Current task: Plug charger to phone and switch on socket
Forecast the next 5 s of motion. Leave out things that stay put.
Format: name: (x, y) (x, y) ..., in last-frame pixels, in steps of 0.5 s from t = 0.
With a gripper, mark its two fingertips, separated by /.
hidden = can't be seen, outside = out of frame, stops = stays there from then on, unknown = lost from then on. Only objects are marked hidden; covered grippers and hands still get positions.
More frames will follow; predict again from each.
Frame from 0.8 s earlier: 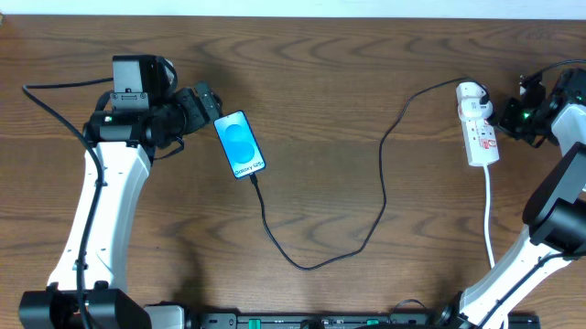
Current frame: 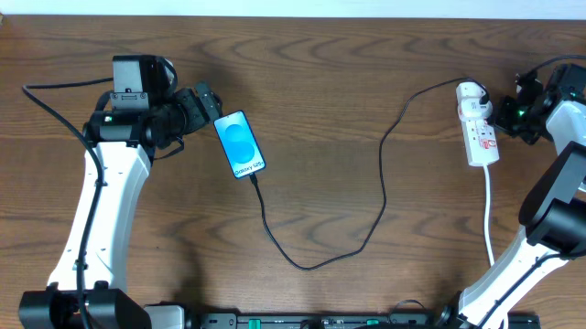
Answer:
robot's right gripper: (491, 113)/(491, 113) (490, 114)/(490, 114) (490, 114)/(490, 114) (489, 115)/(489, 115) (488, 116)/(488, 116) (490, 115)/(490, 115) (502, 90)/(505, 92) (445, 77)/(463, 79) (381, 114)/(429, 102) (390, 138)/(440, 126) (397, 100)/(452, 88)

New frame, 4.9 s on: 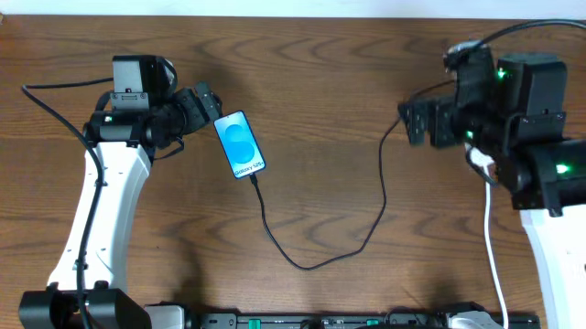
robot's left gripper: (182, 121)/(219, 101) (181, 121)/(219, 101) (181, 122)/(218, 101) (181, 122)/(218, 101) (181, 122)/(218, 101) (181, 122)/(218, 101) (149, 121)/(194, 103) (139, 156)/(187, 145) (144, 186)/(194, 183) (148, 189)/(196, 186) (148, 189)/(196, 186)
robot's right gripper: (396, 106)/(450, 93) (425, 137)/(483, 126) (416, 190)/(467, 182) stops

